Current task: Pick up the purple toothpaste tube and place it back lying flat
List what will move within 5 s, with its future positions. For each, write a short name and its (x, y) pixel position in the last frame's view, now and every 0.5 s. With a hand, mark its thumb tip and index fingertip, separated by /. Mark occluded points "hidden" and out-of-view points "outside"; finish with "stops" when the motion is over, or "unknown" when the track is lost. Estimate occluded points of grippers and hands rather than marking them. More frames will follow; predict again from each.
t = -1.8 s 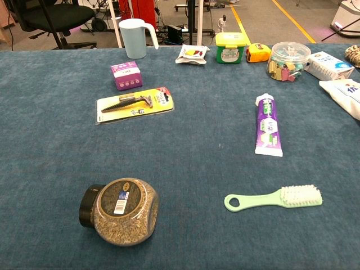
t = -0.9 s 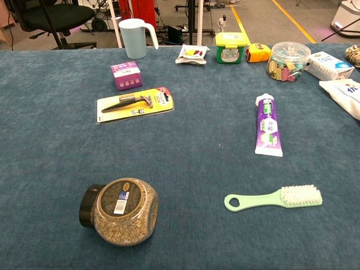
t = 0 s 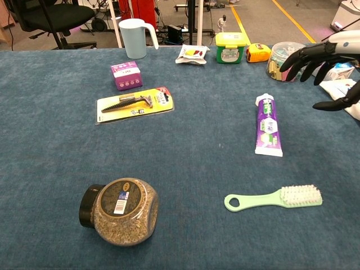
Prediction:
purple toothpaste tube: (268, 125) (268, 125) (268, 125) (265, 130) (263, 142) (263, 148) (263, 148) (263, 148) (266, 147) (268, 147) (269, 147)
right robot hand: (314, 106)/(281, 70) (303, 114)/(273, 91) (300, 114)/(272, 95) (287, 116)/(260, 100) (270, 123)/(240, 106) (255, 130)/(219, 98) (239, 136)/(204, 95) (237, 144)/(203, 103) (248, 144)/(215, 106) (256, 147)/(224, 111) (269, 148)/(236, 114)

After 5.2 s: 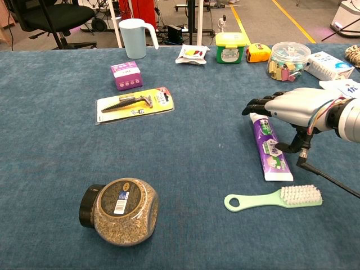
purple toothpaste tube: (269, 147) (270, 147) (278, 144) (294, 132) (295, 132) (295, 132) (295, 134) (295, 147) stops
right robot hand: (276, 146)/(243, 114) (263, 158)/(226, 117) (273, 154)/(237, 116) (303, 138)/(267, 103) (303, 129)/(270, 89) (287, 128)/(256, 94) (292, 141)/(259, 107) (289, 154)/(250, 119) (287, 158)/(256, 125) (288, 153)/(264, 128) (296, 152)/(275, 130)

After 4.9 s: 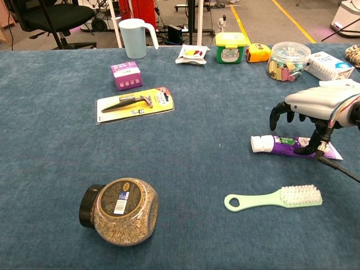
purple toothpaste tube: (295, 147) (296, 144) (294, 140) (293, 138) (293, 138) (292, 137) (291, 135) (292, 137) (295, 140) (295, 142) (295, 134)
right robot hand: (294, 151)/(273, 129) (304, 153)/(283, 131) (303, 149)/(285, 129) (301, 145)/(285, 129) (297, 145)/(284, 129) (294, 143)/(284, 127) (293, 141)/(284, 126) (291, 141)/(286, 126) (291, 145)/(287, 129) (291, 147)/(287, 132) (290, 140)/(287, 124)

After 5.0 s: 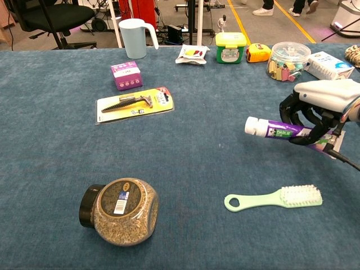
purple toothpaste tube: (295, 134) (282, 118) (269, 109) (262, 104) (252, 100) (247, 99) (239, 94) (232, 91) (236, 88) (242, 87) (245, 86)
left robot hand: outside outside (51, 0)/(104, 0) (107, 0)/(166, 15) (159, 0)/(205, 31) (193, 0)/(226, 27) (216, 0)/(239, 32) (225, 0)/(248, 30) (226, 0)/(249, 26) (231, 0)/(249, 22) (233, 0)/(251, 15)
right robot hand: (290, 140)/(287, 124) (278, 125)/(276, 105) (266, 114)/(264, 92) (256, 110)/(256, 84) (245, 105)/(247, 78) (240, 105)/(242, 77) (232, 101)/(235, 71) (224, 97)/(228, 67) (227, 91)/(232, 64) (232, 89)/(238, 62) (233, 87)/(240, 61)

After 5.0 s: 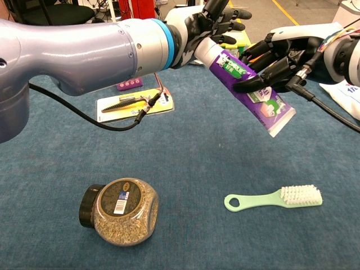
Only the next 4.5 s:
purple toothpaste tube: (245, 86) (248, 88) (251, 89) (253, 90) (263, 98) (268, 113) (255, 116) (249, 115) stops
left robot hand: (233, 0)/(251, 15) (238, 0)/(254, 20) (245, 0)/(256, 21) (248, 0)/(257, 23) (190, 0)/(219, 12) outside outside outside outside outside
right robot hand: (233, 87)/(240, 61) (234, 89)/(240, 61) (236, 90)/(242, 62) (237, 90)/(243, 61) (247, 98)/(252, 72) (255, 114)/(257, 92) (271, 112)/(248, 87) (299, 89)/(265, 72) (341, 59)/(315, 49) outside

